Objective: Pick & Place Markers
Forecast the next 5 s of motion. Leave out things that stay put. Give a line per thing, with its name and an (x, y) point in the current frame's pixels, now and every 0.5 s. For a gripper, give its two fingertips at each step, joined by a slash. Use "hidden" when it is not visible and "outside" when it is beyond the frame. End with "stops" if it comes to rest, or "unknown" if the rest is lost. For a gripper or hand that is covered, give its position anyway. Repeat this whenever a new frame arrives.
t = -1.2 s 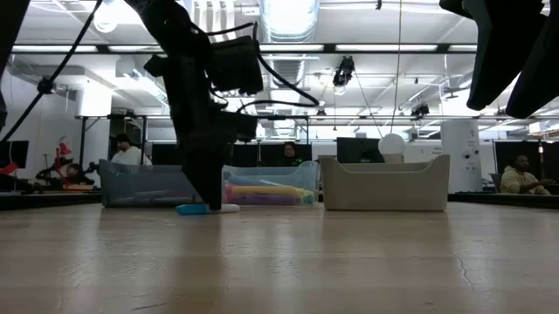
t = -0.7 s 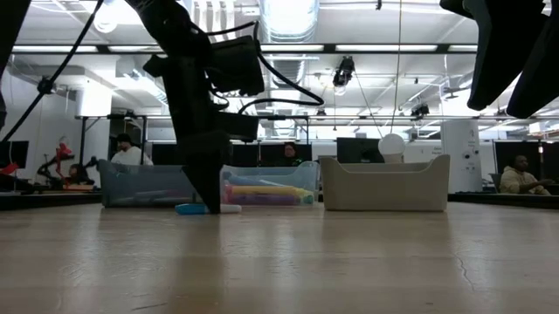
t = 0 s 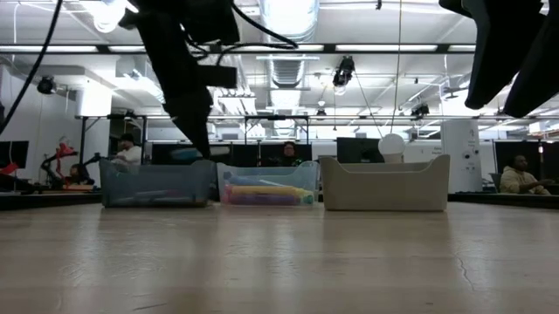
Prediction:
white marker with blue cap: (200, 153) (169, 154) (163, 183) (162, 193) stops
robot's left gripper: (209, 151)/(210, 151) (175, 145)/(176, 146) (178, 161)/(180, 162) (179, 158)/(183, 160) (200, 109)/(200, 109) (187, 63)/(187, 63) (161, 51)/(161, 51) (121, 10)/(121, 10) (102, 22)/(102, 22) (87, 15)/(87, 15) (85, 16)/(85, 16)
robot's right gripper: (513, 113)/(478, 106) (505, 112)/(473, 105) (501, 113)/(469, 106) (484, 109)/(457, 102) (411, 115)/(402, 103) (372, 142)/(372, 142) (341, 24)/(341, 24) outside (457, 29)/(457, 29) (464, 5)/(464, 5) outside

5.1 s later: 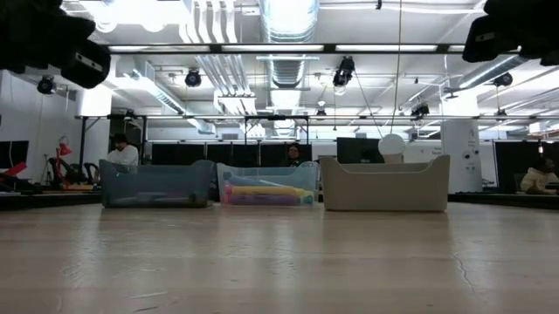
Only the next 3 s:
robot's left gripper: (84, 24)/(84, 24) (93, 53)/(93, 53) (96, 55)/(96, 55) stops
robot's right gripper: (490, 3)/(489, 3) (487, 35)/(486, 35) (487, 48)/(486, 48) stops

